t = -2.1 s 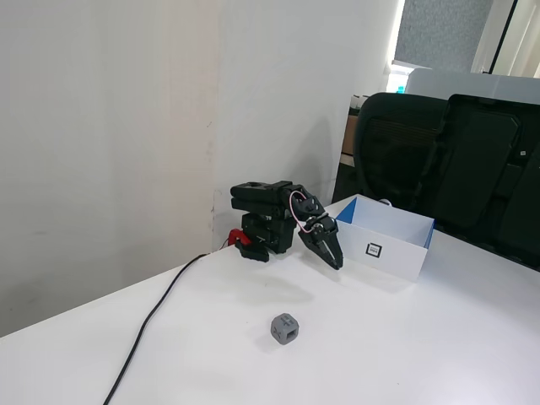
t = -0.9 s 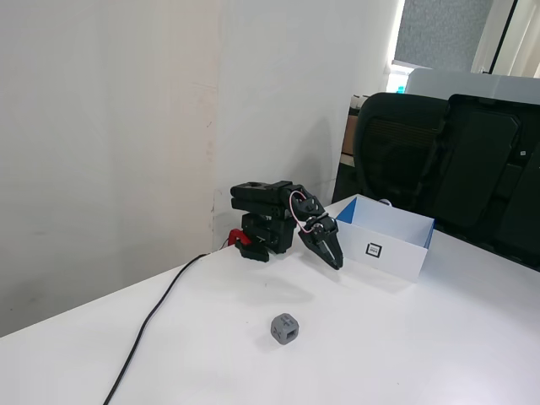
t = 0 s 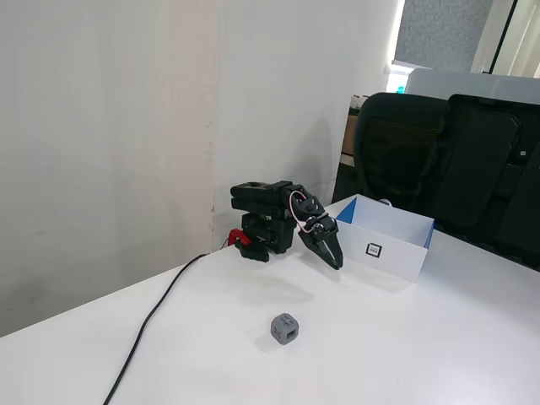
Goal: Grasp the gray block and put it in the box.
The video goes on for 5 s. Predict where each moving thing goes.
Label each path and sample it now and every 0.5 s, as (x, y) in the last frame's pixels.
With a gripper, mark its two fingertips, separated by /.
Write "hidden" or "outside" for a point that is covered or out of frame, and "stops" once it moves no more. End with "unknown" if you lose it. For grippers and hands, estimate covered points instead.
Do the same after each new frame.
black gripper: (341, 267)/(337, 270) (341, 267)/(337, 270) (343, 266)/(339, 268) (346, 264)/(341, 267) (342, 266)/(339, 268) (323, 276)/(321, 275) (302, 280)/(303, 279) (287, 281)/(297, 280) (274, 283)/(292, 283) (272, 296)/(296, 294) (276, 311)/(300, 304)

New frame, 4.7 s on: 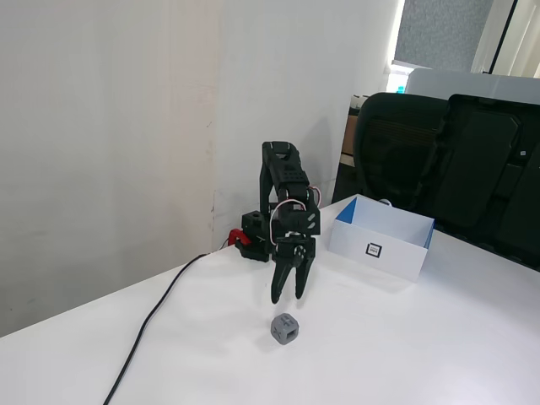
gray block: (284, 329) (284, 329) (284, 329) (284, 329) (291, 326) (292, 319) (302, 292) (324, 260) (348, 228) (357, 211) (366, 197)
black gripper: (274, 303)/(299, 299) (277, 316)/(300, 307) (278, 324)/(301, 313) (275, 332)/(300, 319) (281, 336)/(299, 323) (281, 331)/(298, 318) (293, 303)/(306, 292) (322, 270)/(323, 263) (354, 237)/(343, 235) (368, 213)/(355, 220) (379, 194)/(367, 207)

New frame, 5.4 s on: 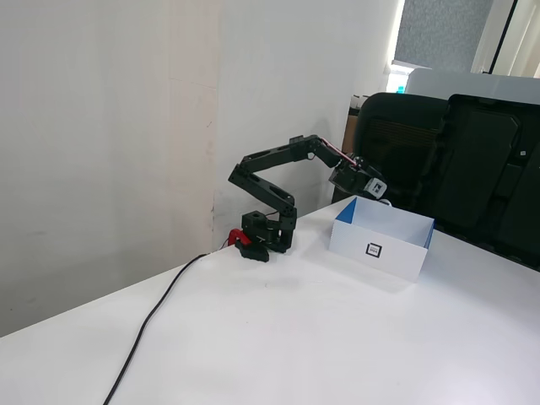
gray block: (375, 188) (377, 195) (378, 201) (379, 208) (416, 244) stops
black gripper: (387, 185)/(377, 199) (391, 188)/(379, 200) (395, 190)/(382, 201) (399, 193)/(384, 202) (400, 194)/(385, 203) (394, 197)/(384, 202) (380, 212)/(377, 217) (362, 224)/(360, 228) (338, 246)/(336, 250) (327, 274)/(325, 277) (331, 273)/(328, 275)

